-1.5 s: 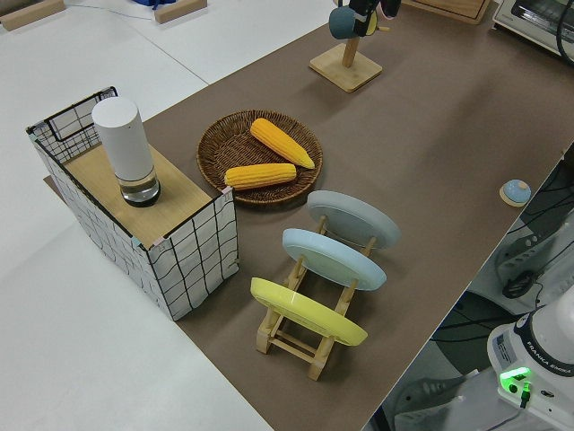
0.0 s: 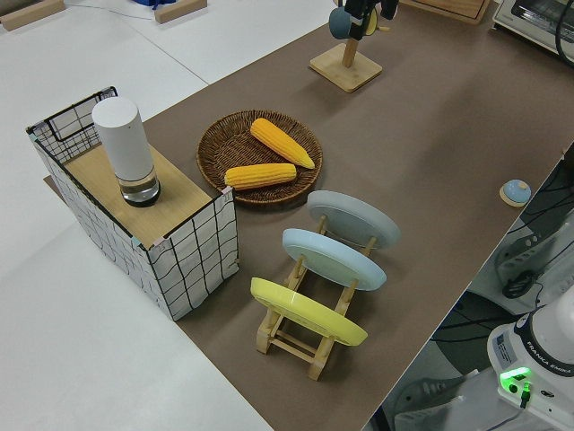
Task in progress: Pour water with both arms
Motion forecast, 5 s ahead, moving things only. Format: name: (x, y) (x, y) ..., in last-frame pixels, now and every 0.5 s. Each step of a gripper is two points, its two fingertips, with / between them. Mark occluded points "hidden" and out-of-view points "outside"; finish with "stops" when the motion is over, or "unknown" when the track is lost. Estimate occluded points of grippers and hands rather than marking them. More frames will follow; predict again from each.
robot's left gripper: (386, 16)/(358, 35) (373, 29)/(341, 48) (344, 61)/(305, 82) (308, 94)/(262, 115) (268, 123)/(216, 147) (218, 138)/(162, 166) (178, 129)/(123, 158) (158, 138)/(106, 166) (150, 140)/(101, 171) stops

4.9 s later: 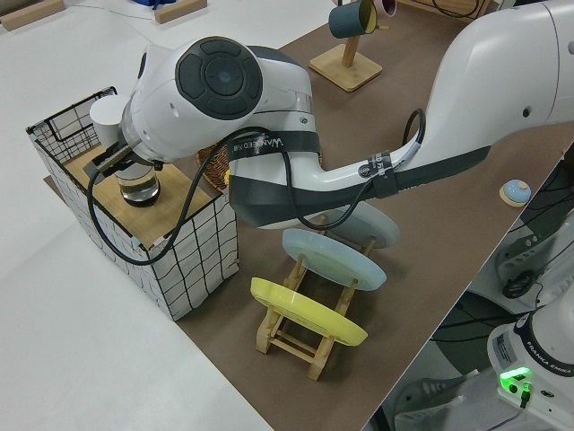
white and clear water bottle: (126, 151) (126, 151) (126, 151) (126, 151) (126, 151) (125, 147) (124, 141) (124, 132) (125, 125) (124, 113) (128, 99)
robot's left gripper: (148, 138)/(101, 169) (148, 143)/(105, 171) (143, 148)/(109, 170) (141, 149)/(110, 169) (141, 149)/(110, 169) (141, 148)/(110, 168) (141, 138)/(109, 158) (141, 131)/(108, 151) (142, 127)/(109, 147) (141, 111)/(107, 132) (145, 108)/(111, 130)

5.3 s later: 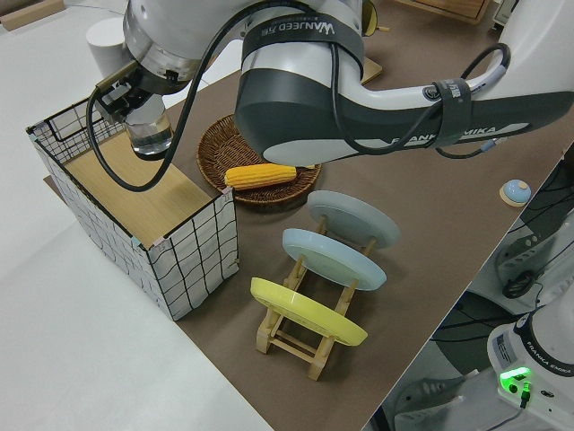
white and clear water bottle: (132, 90) (162, 69) (193, 50) (233, 48) (273, 46) (311, 49) (347, 63) (372, 76) (377, 87) (381, 96) (382, 99)
pink mug: hidden hidden hidden hidden hidden (430, 64) (409, 113) (394, 147) stops
robot's left gripper: (149, 95)/(115, 117) (171, 69)/(138, 91) (204, 46)/(174, 67) (239, 44)/(211, 64) (284, 46)/(258, 66) (320, 51)/(299, 71) (361, 67)/(343, 87) (379, 82)/(363, 101) (384, 95)/(368, 114) (385, 98)/(370, 117) (387, 101)/(372, 119)
robot's right gripper: outside outside outside (462, 10)/(461, 11) (458, 25)/(457, 25) (442, 64)/(441, 64) (417, 120)/(415, 120) (406, 145)/(404, 145) (415, 140)/(396, 142) (422, 126)/(397, 129) (434, 95)/(413, 106)

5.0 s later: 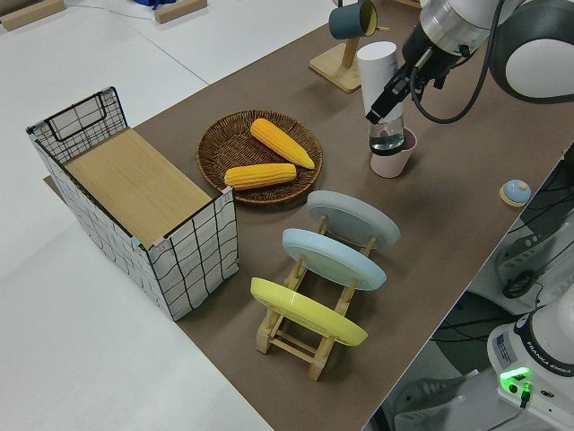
white and clear water bottle: (382, 99) (387, 99) (404, 104) (423, 111) (440, 119) (441, 126) (442, 134) (443, 140) (443, 144) (443, 148) (443, 150)
robot's left gripper: (387, 101)/(372, 119) (396, 102)/(380, 119) (421, 108)/(405, 123) (435, 117)/(419, 131) (447, 121)/(431, 135) (453, 125)/(436, 140) (452, 135)/(436, 149) (447, 144)/(431, 158) (444, 144)/(428, 158) (448, 154)/(432, 168) (453, 152)/(437, 166)
robot's right gripper: (434, 95)/(413, 106) (436, 45)/(424, 65) outside outside outside outside stops

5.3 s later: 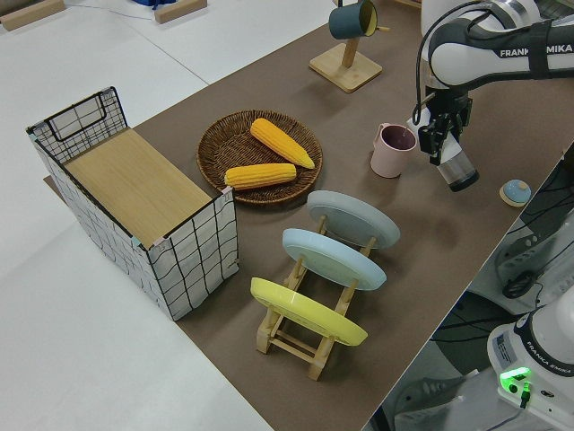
white and clear water bottle: (442, 149) (440, 147) (438, 145) (437, 143) (438, 143) (439, 144) (438, 143) (438, 142) (436, 140) (429, 136) (422, 132)

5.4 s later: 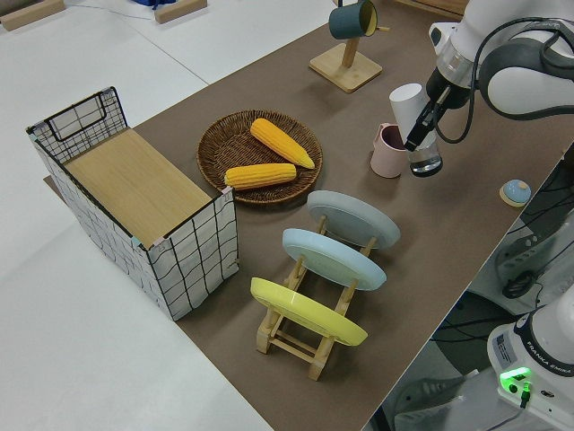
white and clear water bottle: (416, 129) (400, 95) (383, 61) (355, 35) (284, 42) (244, 55) (217, 74) (183, 94) (150, 115) (134, 135) (129, 147)
robot's left gripper: (425, 135)/(413, 151) (401, 102)/(390, 122) (383, 60)/(372, 79) (353, 28)/(339, 48) (295, 28)/(276, 48) (253, 62)/(229, 83) (231, 68)/(203, 88) (187, 87)/(154, 107) (162, 110)/(127, 129) (149, 133)/(115, 154) (147, 147)/(113, 167)

